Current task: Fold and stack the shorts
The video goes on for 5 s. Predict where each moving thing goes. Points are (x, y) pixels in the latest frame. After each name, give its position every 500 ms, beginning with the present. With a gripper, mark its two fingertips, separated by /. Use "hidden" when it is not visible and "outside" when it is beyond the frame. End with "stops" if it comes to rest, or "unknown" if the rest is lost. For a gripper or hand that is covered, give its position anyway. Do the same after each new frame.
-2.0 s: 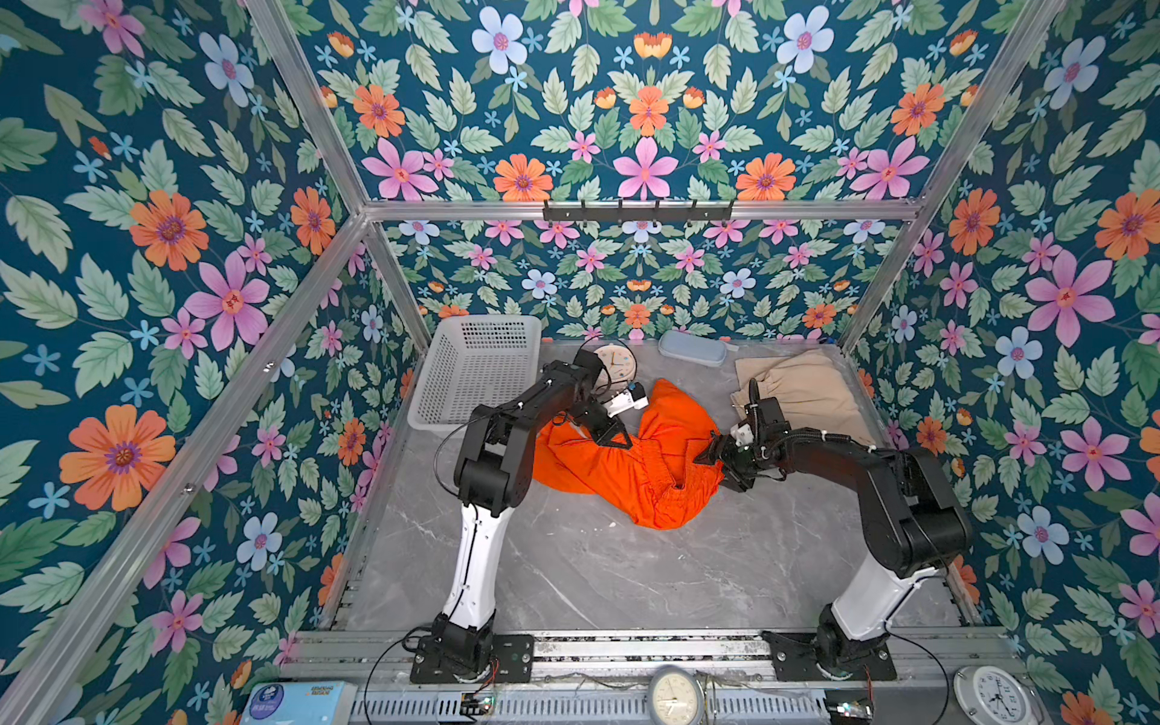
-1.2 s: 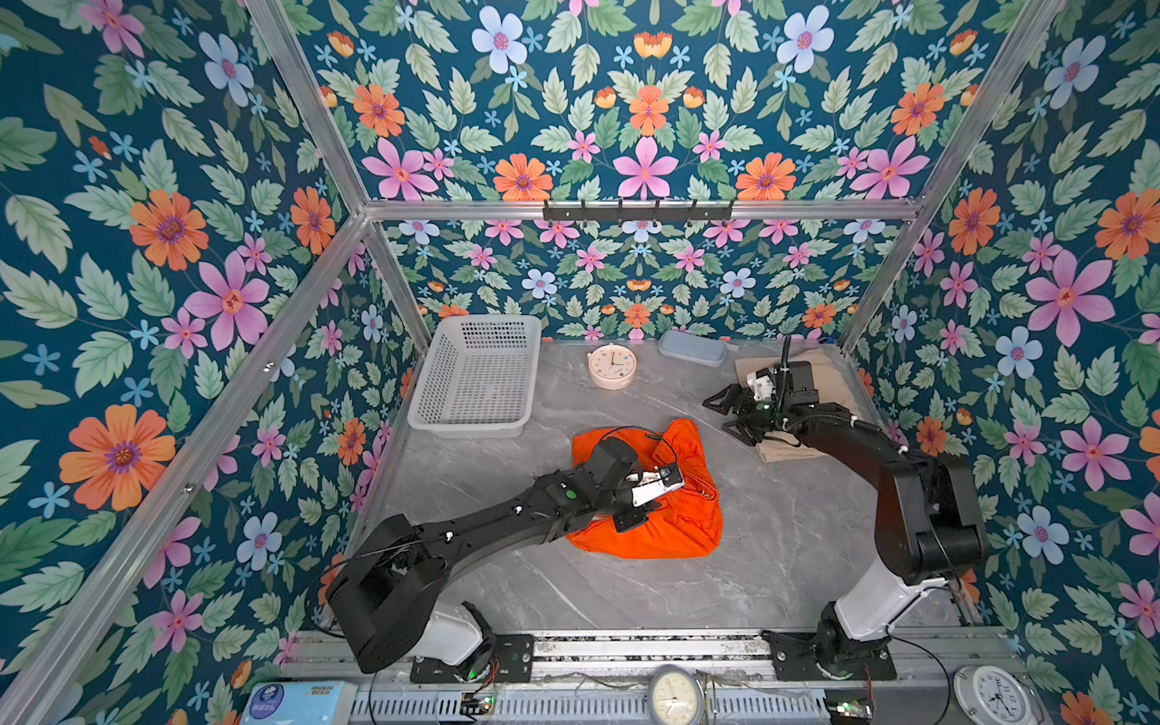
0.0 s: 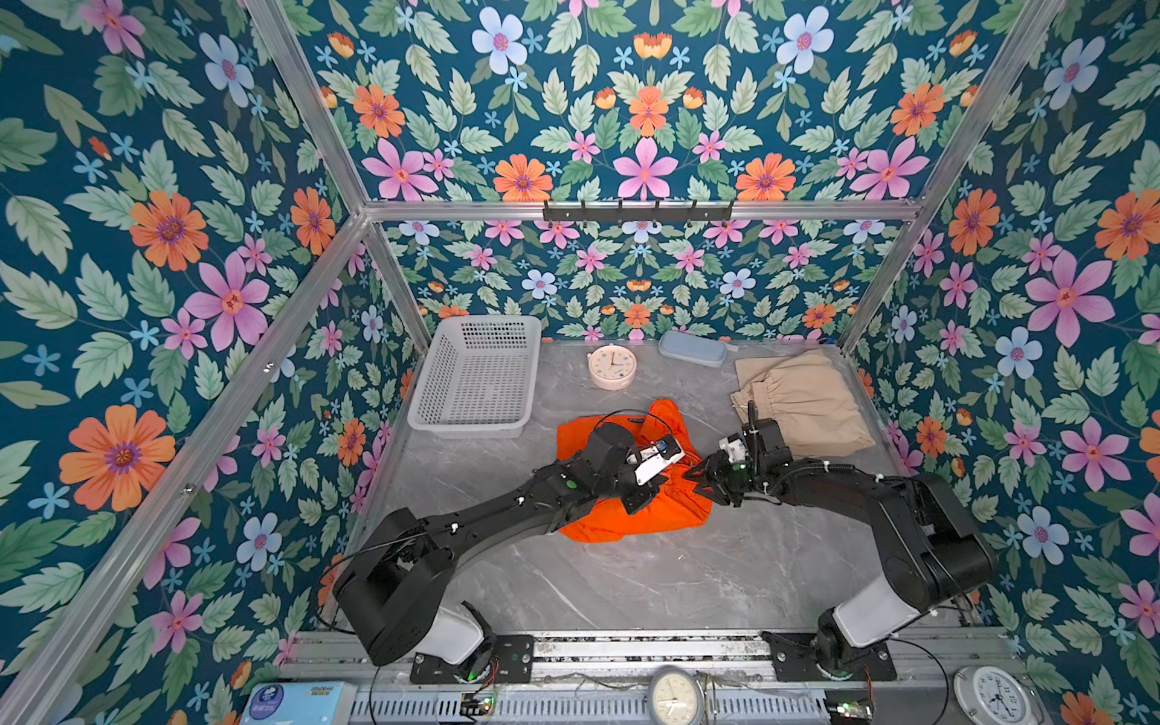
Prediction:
orange shorts: (629, 473) (615, 456) (617, 460) (617, 465) (615, 468) (627, 474) (639, 481) (643, 482) (642, 481) (631, 457) (647, 421)
robot's left gripper: (665, 475)/(667, 479) (683, 496)/(685, 505) (688, 511)/(691, 548) (627, 477)/(647, 506) (592, 471)/(620, 491) (576, 462)/(608, 472) (531, 495)/(552, 479) (532, 513)/(542, 495) (553, 498)/(554, 496) (516, 439)/(516, 439) (442, 353)/(443, 352)
robot's right gripper: (684, 475)/(693, 487) (696, 444)/(707, 464) (720, 479)/(740, 499) (679, 494)/(708, 493) (650, 498)/(680, 489) (696, 455)/(699, 455) (717, 500)/(720, 502) (714, 496)/(716, 497) (717, 495)/(719, 497) (741, 435)/(743, 436) (786, 341)/(788, 341)

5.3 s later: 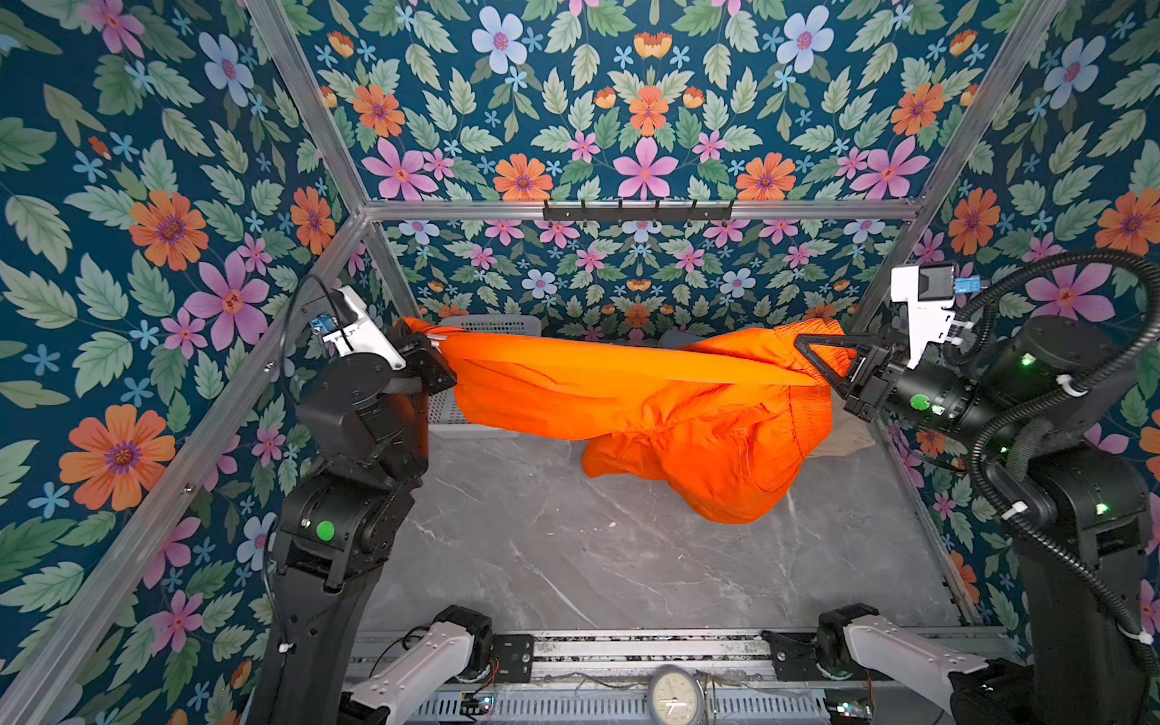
orange shorts: (662, 402) (634, 403) (627, 361) (629, 398) (642, 463) (646, 492) (646, 510) (648, 513) (645, 511) stops
robot's left gripper: (402, 325)/(403, 325) (437, 316)/(438, 315) (467, 240)/(467, 240) (491, 393)/(492, 393) (510, 491)/(510, 491) (504, 505)/(524, 488) (533, 508)/(550, 495) (529, 516)/(546, 501) (556, 445)/(578, 431) (575, 431)/(585, 424) (555, 415)/(556, 415)
robot's right gripper: (803, 334)/(805, 333) (738, 310)/(740, 310) (729, 252)/(730, 253) (719, 395)/(721, 396) (735, 507)/(737, 508) (764, 494)/(784, 508) (713, 511)/(732, 521) (739, 533)/(759, 545) (714, 445)/(732, 454) (700, 440)/(718, 448) (705, 443)/(718, 450)

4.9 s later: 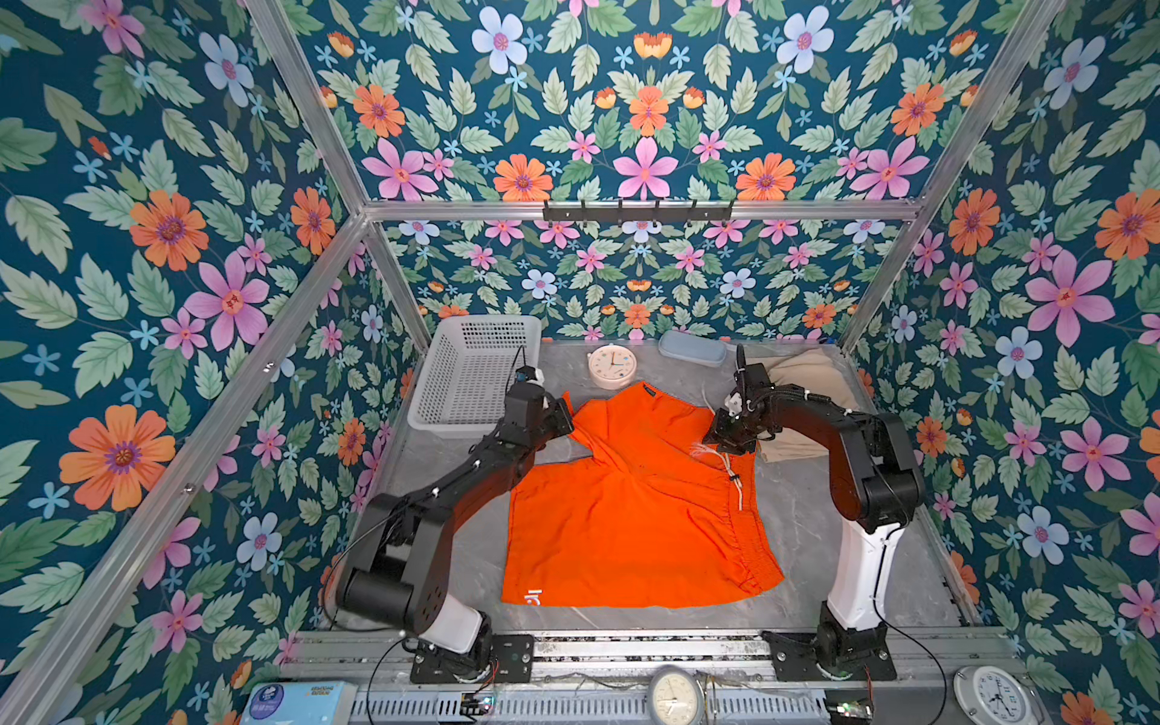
orange shorts: (640, 507) (638, 509) (638, 509) (638, 514) (636, 535) stops
robot's left gripper: (564, 408)/(564, 407) (526, 471)/(543, 462) (549, 432)/(562, 426) (552, 458)/(561, 455) (538, 490)/(552, 482) (539, 430)/(567, 420) (547, 428)/(580, 426) (572, 434)/(577, 434) (569, 408)/(591, 415) (555, 426)/(581, 435) (572, 437)/(572, 437)
robot's right gripper: (705, 442)/(718, 449) (705, 445)/(723, 453) (681, 438)/(698, 445) (691, 442)/(708, 449) (702, 450)/(722, 457) (663, 455)/(682, 459) (680, 478)/(701, 484) stops

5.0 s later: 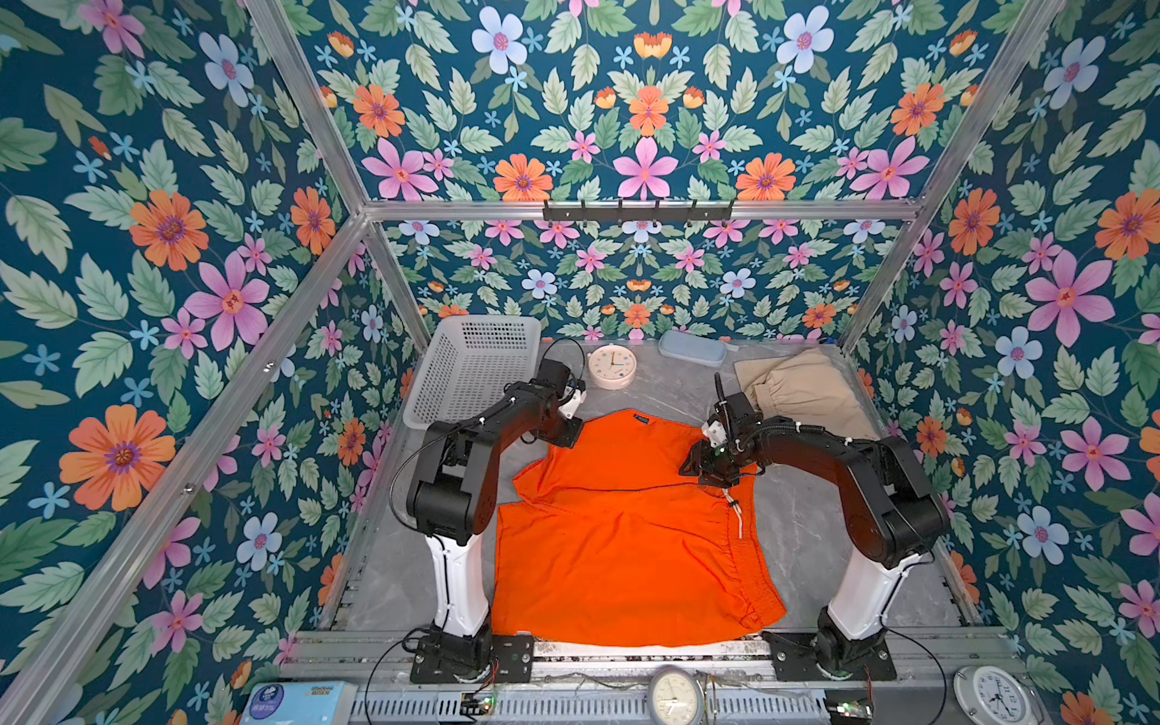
orange shorts: (636, 536) (636, 533) (631, 517) (631, 517) (631, 511) (625, 496) (623, 491) (618, 485) stops
robot's left gripper: (571, 439)/(572, 440) (581, 409)/(581, 410) (557, 390)/(570, 396) (570, 399)/(593, 404) (583, 450)/(604, 450) (585, 420)/(606, 419) (586, 419)/(606, 419) (584, 420)/(607, 418) (575, 421)/(600, 417) (564, 441)/(590, 432) (545, 465)/(572, 453)
robot's right gripper: (682, 473)/(700, 480) (683, 470)/(701, 479) (690, 455)/(710, 464) (709, 447)/(730, 456) (749, 510)/(774, 529) (744, 550)/(770, 573) (722, 568)/(744, 591) (720, 550)/(725, 555) (718, 517)/(719, 518) stops

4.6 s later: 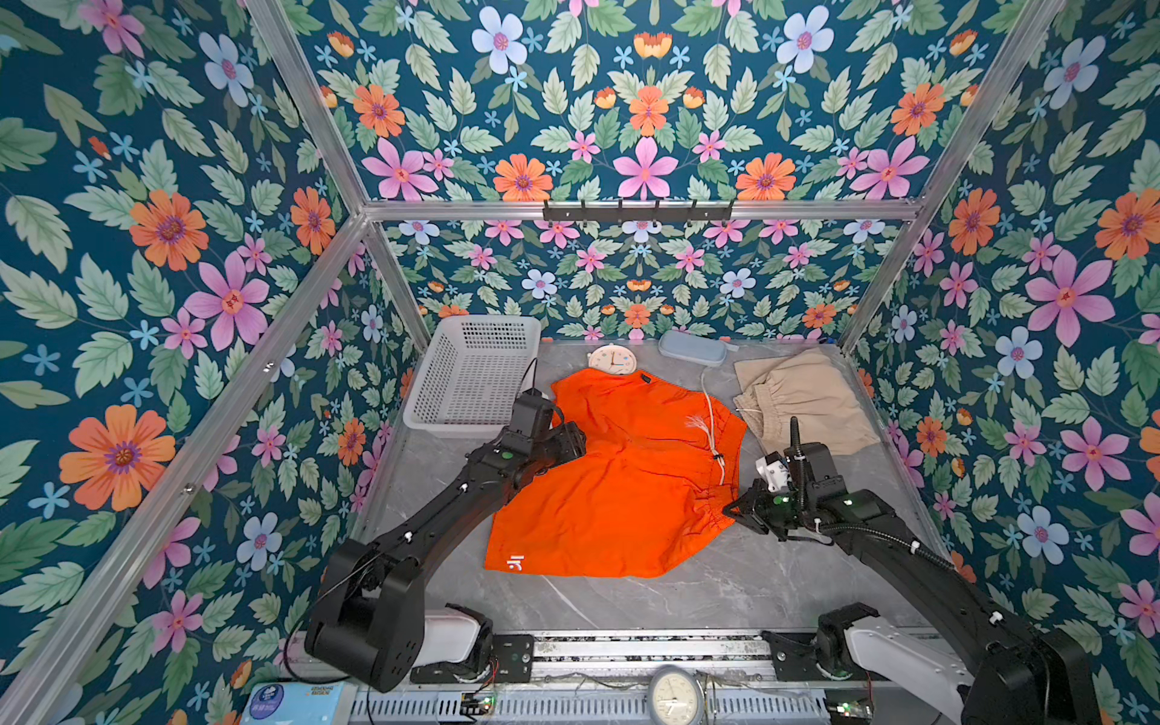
orange shorts: (616, 477) (616, 477) (616, 477) (616, 477) (616, 477) (620, 473) (625, 468) (631, 462) (614, 424) (598, 386) (610, 403)
robot's left gripper: (558, 447)/(584, 437) (543, 471)/(570, 457) (529, 503)/(557, 483) (512, 557)/(537, 530) (497, 568)/(514, 545) (497, 579)/(513, 556) (500, 560)/(500, 559) (476, 498)/(477, 497) (444, 374)/(444, 374) (376, 310)/(377, 310) (457, 274)/(457, 274)
robot's right gripper: (723, 511)/(724, 512) (721, 508)/(722, 510) (717, 503)/(718, 504) (717, 508)/(719, 510) (717, 510)/(719, 512) (718, 514)/(719, 515) (723, 516)/(724, 517) (743, 503)/(745, 504) (766, 397)/(768, 397) (791, 344)/(792, 343) (744, 306)/(746, 307)

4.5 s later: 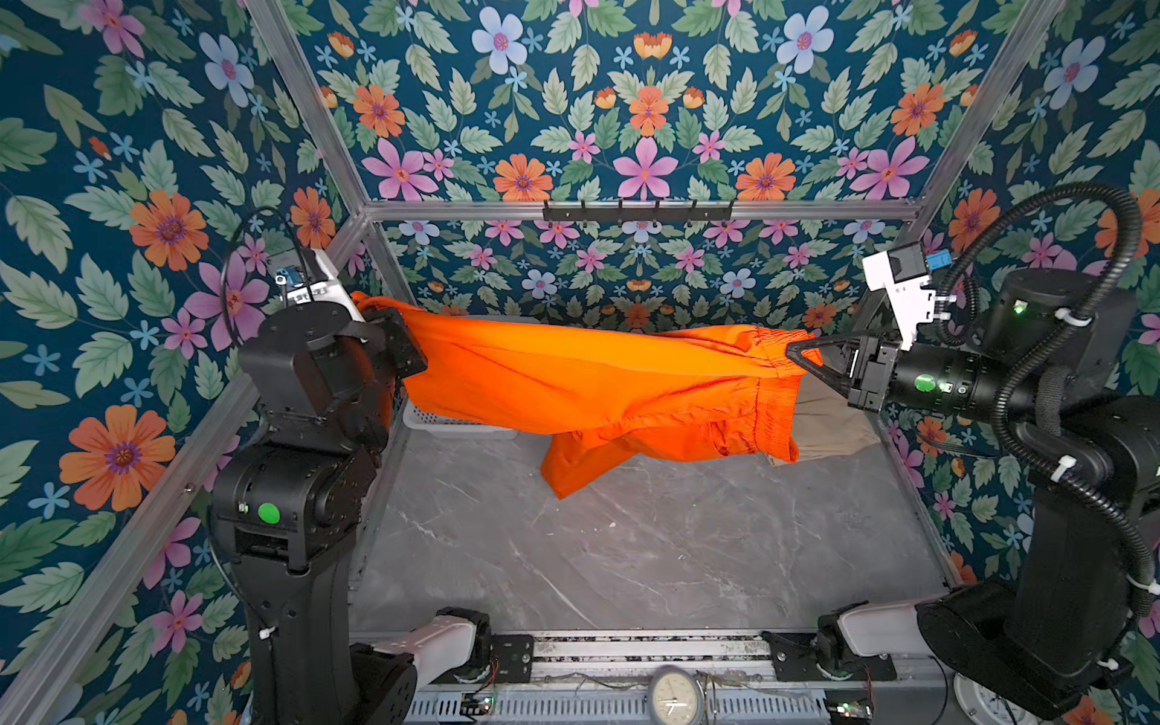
orange shorts: (598, 386) (610, 403) (621, 420) (629, 444) (629, 474) (632, 475) (626, 461) (606, 391) (592, 368) (598, 336) (613, 349)
robot's left gripper: (376, 311)/(377, 310) (457, 275)/(457, 275) (448, 252)/(449, 252) (476, 451)/(476, 450) (465, 472)/(465, 472) (459, 478)/(460, 478) (474, 442)/(475, 442) (438, 308)/(438, 308) (380, 282)/(381, 281) (444, 240)/(444, 240) (457, 287)/(457, 287)
robot's right gripper: (791, 344)/(792, 343) (744, 306)/(746, 307) (777, 308)/(778, 309) (744, 483)/(745, 484) (728, 562)/(729, 564) (725, 553)/(727, 554) (742, 501)/(744, 502) (777, 337)/(779, 337) (788, 307)/(790, 306) (749, 279)/(751, 279) (762, 330)/(764, 331)

